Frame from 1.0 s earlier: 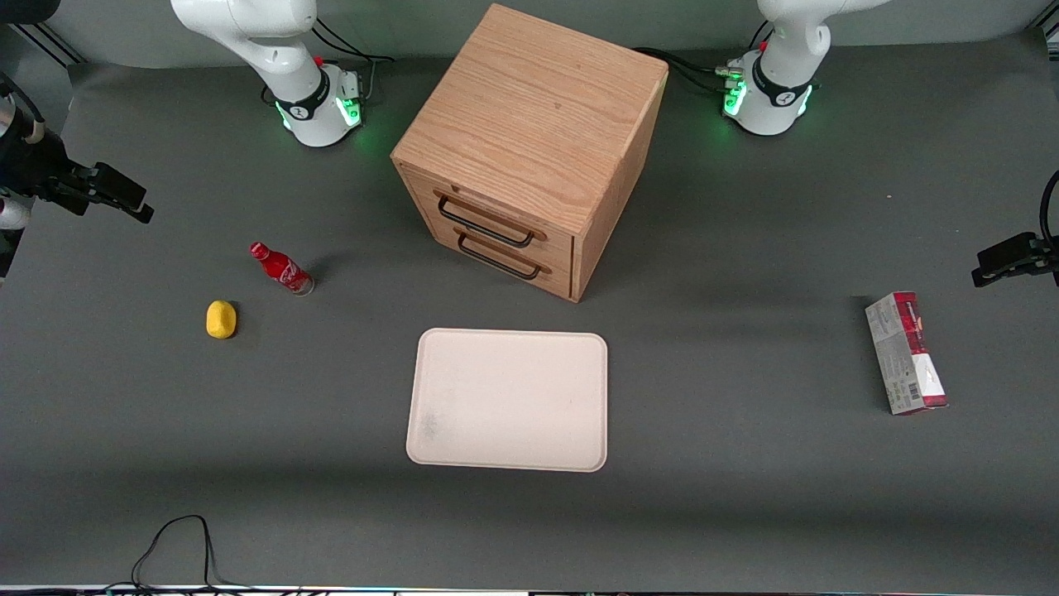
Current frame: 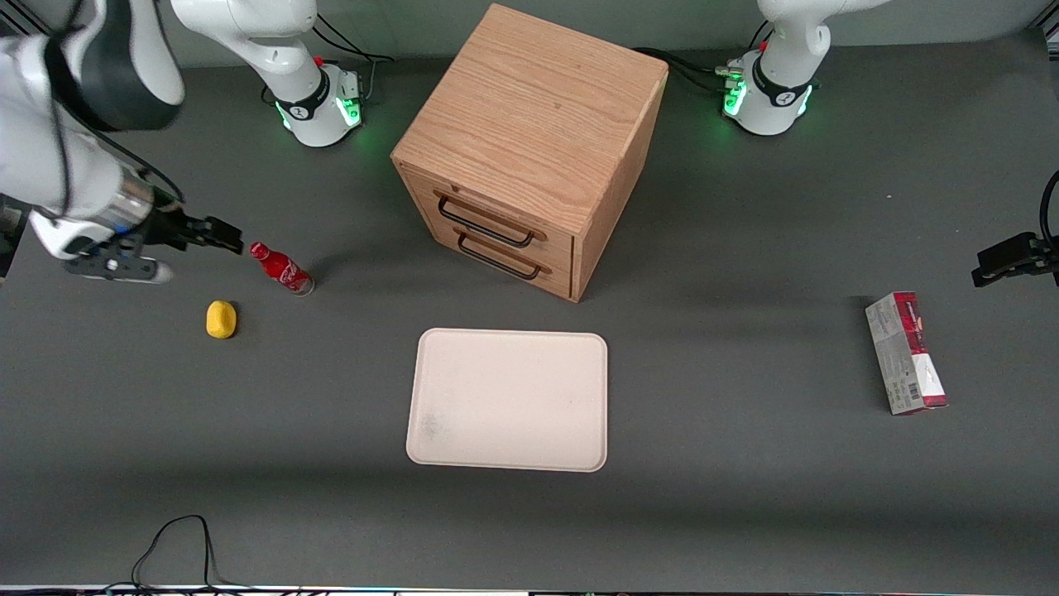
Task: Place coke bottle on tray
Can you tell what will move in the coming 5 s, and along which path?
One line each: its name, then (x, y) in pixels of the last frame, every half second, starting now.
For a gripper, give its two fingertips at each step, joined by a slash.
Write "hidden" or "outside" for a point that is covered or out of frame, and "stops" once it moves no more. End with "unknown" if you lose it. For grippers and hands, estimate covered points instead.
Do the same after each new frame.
red coke bottle: (285, 272) (285, 272) (285, 272) (285, 272) (285, 272) (277, 273) (231, 273) (204, 288) (275, 342) (356, 393) (411, 427)
gripper: (187, 244)/(238, 248) (242, 260)/(286, 263) (246, 251)/(289, 253) (247, 256)/(282, 258) (261, 256)/(277, 257) (260, 258)/(275, 258) (203, 260)/(220, 261) (127, 248)/(149, 249) (199, 298)/(222, 298) (335, 376)/(355, 376) (390, 416)/(408, 416)

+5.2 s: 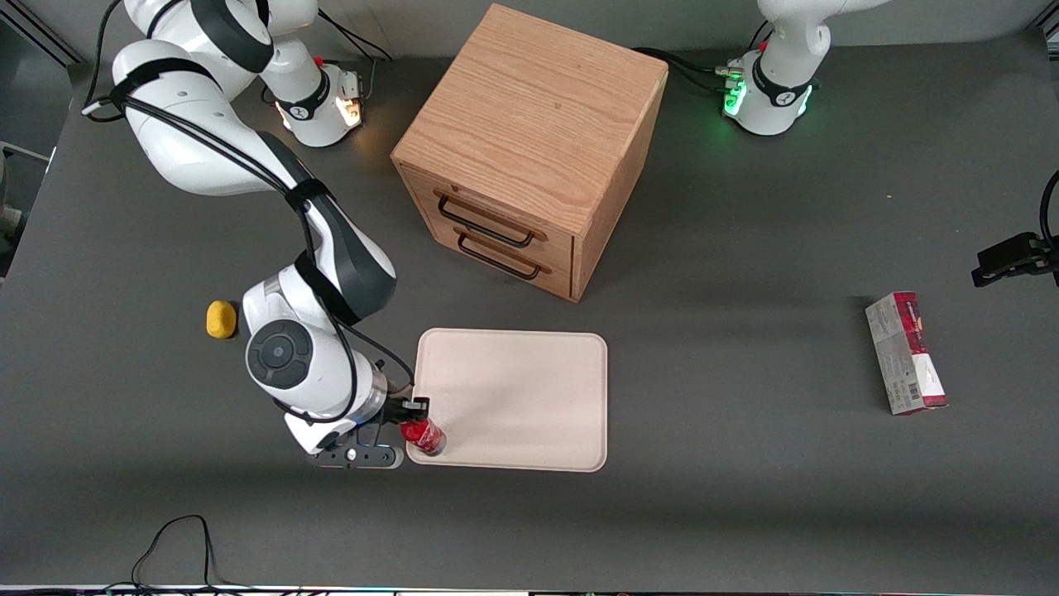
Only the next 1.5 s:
gripper: (399, 418)/(416, 419) (398, 422)/(422, 422) (355, 408)/(407, 410) (237, 341)/(294, 340)

